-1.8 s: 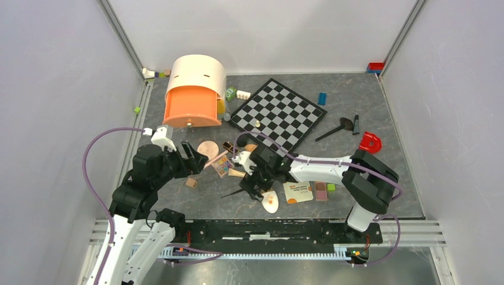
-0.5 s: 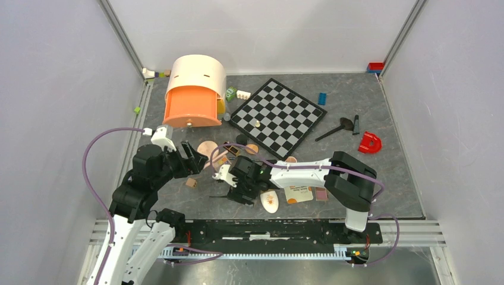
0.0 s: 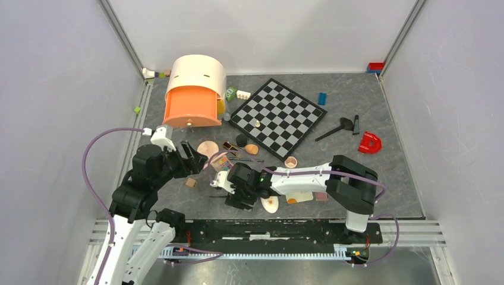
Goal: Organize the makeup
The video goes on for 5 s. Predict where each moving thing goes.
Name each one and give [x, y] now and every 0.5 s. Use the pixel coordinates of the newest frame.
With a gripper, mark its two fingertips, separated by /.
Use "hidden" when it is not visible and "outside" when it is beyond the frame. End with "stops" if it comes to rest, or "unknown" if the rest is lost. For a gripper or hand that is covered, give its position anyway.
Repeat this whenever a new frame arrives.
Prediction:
thin black hair loop tool: [231, 197] [231, 197] [232, 198] [235, 185] [238, 182] [246, 178] [253, 174] [253, 174] [253, 172] [253, 169] [258, 172]
beige cosmetic tube: hidden hidden hidden hidden hidden hidden [242, 176] [240, 177] [239, 175] [239, 172] [246, 163]
robot's right gripper: [243, 208]/[246, 190] [242, 204]/[244, 195] [244, 199]/[246, 194] [243, 186]/[245, 181] [249, 183]/[251, 177] [254, 175]/[257, 169] [257, 178]/[264, 159] [261, 182]/[266, 163] [256, 176]/[258, 168] [256, 171]/[257, 169] [268, 164]/[269, 161]

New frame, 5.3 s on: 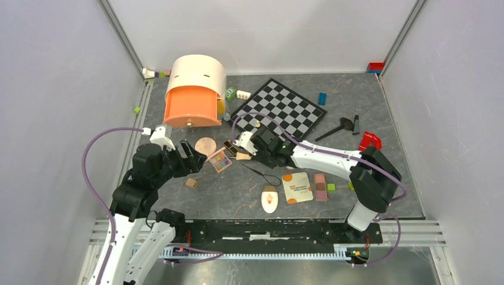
thin black hair loop tool: [261, 174] [261, 174] [261, 174] [261, 174] [261, 174] [261, 174] [260, 173] [260, 172] [265, 171] [280, 180] [283, 182]
beige cosmetic tube: [251, 157] [240, 170] [229, 182] stops
robot's right gripper: [268, 160]/[269, 157] [249, 170]/[250, 167] [258, 176]/[267, 159] [266, 182]/[276, 165] [267, 187]/[276, 173] [269, 184]/[275, 174] [270, 179]/[273, 176] [267, 176]/[270, 171] [271, 174]/[274, 168] [289, 189]/[296, 179] [283, 189]/[292, 177]

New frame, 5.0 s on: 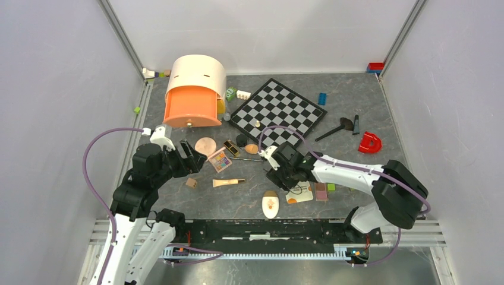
thin black hair loop tool: [283, 182] [283, 181] [282, 181] [281, 179] hidden hidden hidden [186, 91] [188, 98] [191, 109] [192, 113]
robot's left gripper: [189, 160]/[206, 156] [189, 160]/[206, 156] [189, 160]/[206, 156] [189, 160]/[206, 156] [189, 160]/[206, 156] [176, 158]/[194, 153] [157, 158]/[177, 150] stops
robot's right gripper: [282, 188]/[291, 177] [281, 185]/[285, 180] [282, 182]/[283, 181] [282, 179]/[282, 179] [281, 173]/[281, 173] [255, 127]/[255, 127] [223, 98]/[223, 98] [198, 94]/[198, 94] [193, 98]/[195, 93] [190, 98]/[198, 79] [233, 101]/[252, 85]

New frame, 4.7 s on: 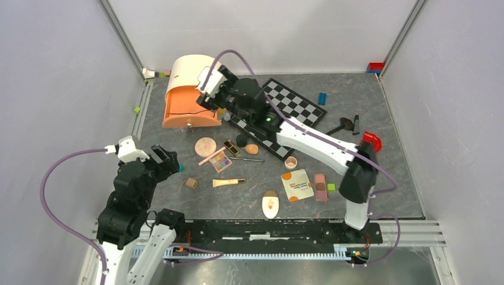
large black makeup brush: [335, 129] [335, 129] [335, 129] [335, 129] [335, 129] [335, 129] [335, 129] [335, 129] [335, 131] [322, 129] [281, 128]
robot's left gripper: [155, 160]/[175, 152] [157, 159]/[177, 151] [159, 159]/[179, 150] [159, 159]/[180, 150] [160, 159]/[181, 150] [161, 159]/[182, 151] [161, 159]/[182, 150] [161, 159]/[182, 150] [161, 159]/[182, 150] [167, 154]/[188, 147] [201, 139]/[215, 136]
robot's right gripper: [203, 91]/[216, 72] [266, 137]/[285, 125] [288, 176]/[306, 167] [291, 178]/[311, 171] [302, 153]/[323, 151] [319, 128]/[339, 133] [329, 128]/[342, 134] [332, 126]/[344, 131] [336, 130]/[339, 132] [338, 131]/[338, 131] [274, 132]/[274, 132]

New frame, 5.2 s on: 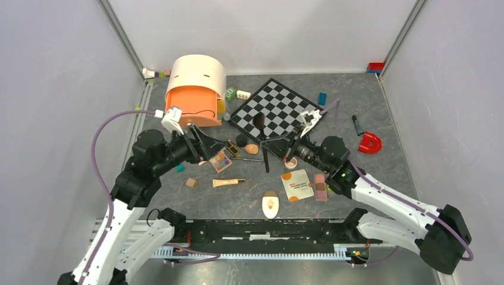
large black makeup brush: [262, 142] [250, 149] [247, 151] [239, 143] [212, 117] hidden hidden hidden hidden hidden hidden
robot's left gripper: [215, 145]/[227, 142] [238, 146]/[247, 146] [248, 141]/[252, 141] [242, 133]/[244, 133] [216, 111]/[218, 112] [199, 95]/[201, 97] [198, 87]/[199, 89] [197, 95]/[199, 96] [197, 99]/[198, 100] [195, 98]/[197, 101] [193, 94]/[200, 102]
robot's right gripper: [263, 141]/[263, 141] [249, 147]/[249, 147] [247, 150]/[247, 150] [252, 154]/[257, 150] [275, 158]/[284, 152] [279, 168]/[289, 161] [277, 169]/[288, 162] stops

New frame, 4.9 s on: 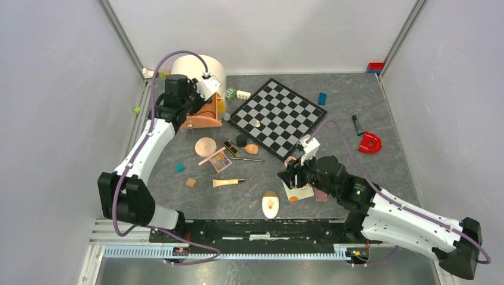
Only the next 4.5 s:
robot's left gripper: [193, 94]/[199, 102] [192, 87]/[201, 97] [176, 69]/[197, 81] [175, 118]/[199, 116] [181, 154]/[202, 146] stops
robot's right gripper: [278, 173]/[288, 165] [278, 173]/[289, 166] [283, 160]/[295, 154] [318, 130]/[332, 131] [330, 131]/[343, 133] [336, 132]/[350, 135] [311, 153]/[324, 152] [284, 172]/[296, 169] [247, 181]/[258, 175] [253, 169]/[264, 159]

